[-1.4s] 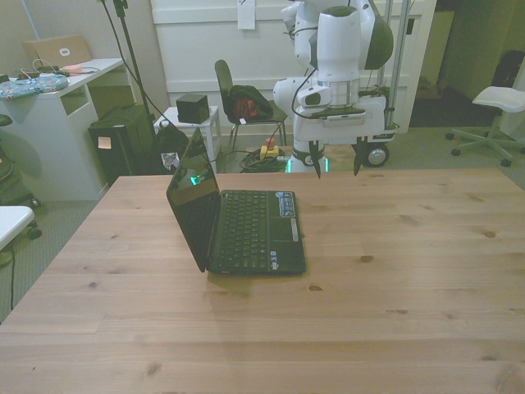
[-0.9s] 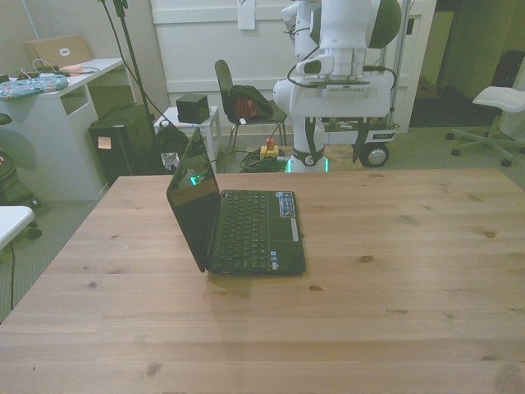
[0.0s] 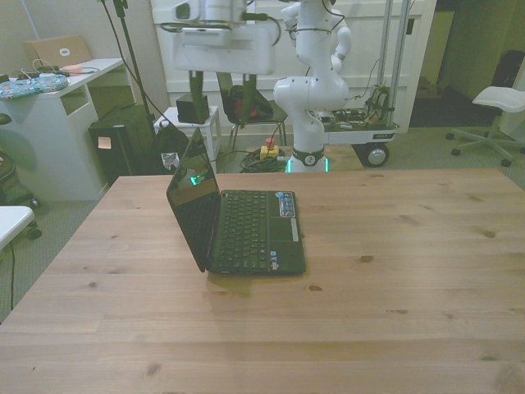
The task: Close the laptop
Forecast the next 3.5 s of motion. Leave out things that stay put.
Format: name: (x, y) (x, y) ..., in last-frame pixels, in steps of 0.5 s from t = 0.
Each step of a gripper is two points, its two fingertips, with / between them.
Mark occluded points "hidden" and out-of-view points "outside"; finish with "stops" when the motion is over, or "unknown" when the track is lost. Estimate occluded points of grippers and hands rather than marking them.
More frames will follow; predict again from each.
black laptop: (235, 218) (235, 218) (235, 218) (235, 218) (235, 218) (239, 218) (247, 221) (255, 224)
robot gripper: (201, 124)/(242, 128) (145, 133)/(176, 140) (132, 153)/(159, 159) (132, 170)/(160, 173) (143, 173)/(162, 177) (175, 177)/(181, 179) (212, 190)/(215, 190) (242, 201)/(244, 201)

